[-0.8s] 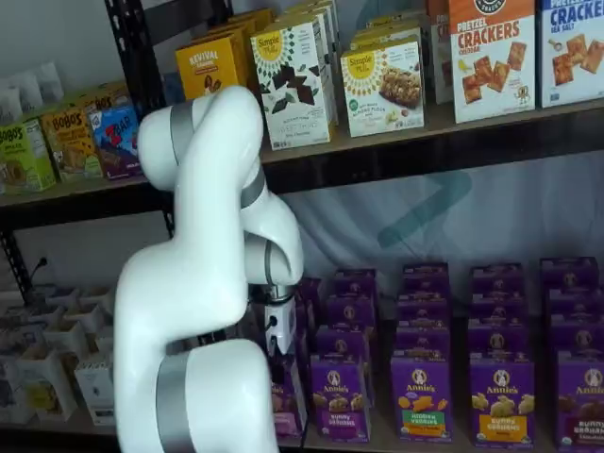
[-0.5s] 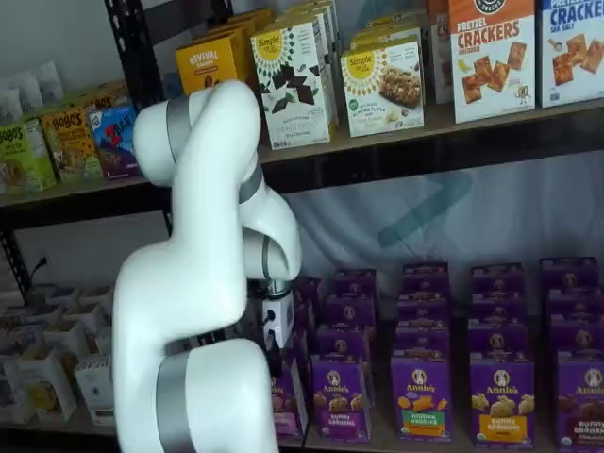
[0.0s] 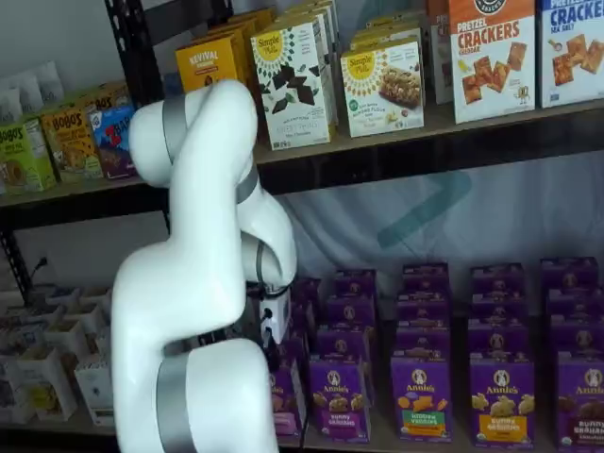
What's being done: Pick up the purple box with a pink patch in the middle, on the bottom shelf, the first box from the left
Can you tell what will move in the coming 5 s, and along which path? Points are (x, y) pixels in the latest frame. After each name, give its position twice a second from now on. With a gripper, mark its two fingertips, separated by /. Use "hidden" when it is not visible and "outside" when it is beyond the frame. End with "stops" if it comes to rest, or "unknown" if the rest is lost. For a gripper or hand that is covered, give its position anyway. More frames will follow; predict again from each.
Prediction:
gripper: (274, 367)/(284, 338) (274, 368)/(284, 339) (278, 373)/(287, 345) (278, 384)/(288, 356) (278, 395)/(288, 367) (278, 397)/(286, 374) (280, 396)/(286, 376) (280, 395)/(285, 380) stops

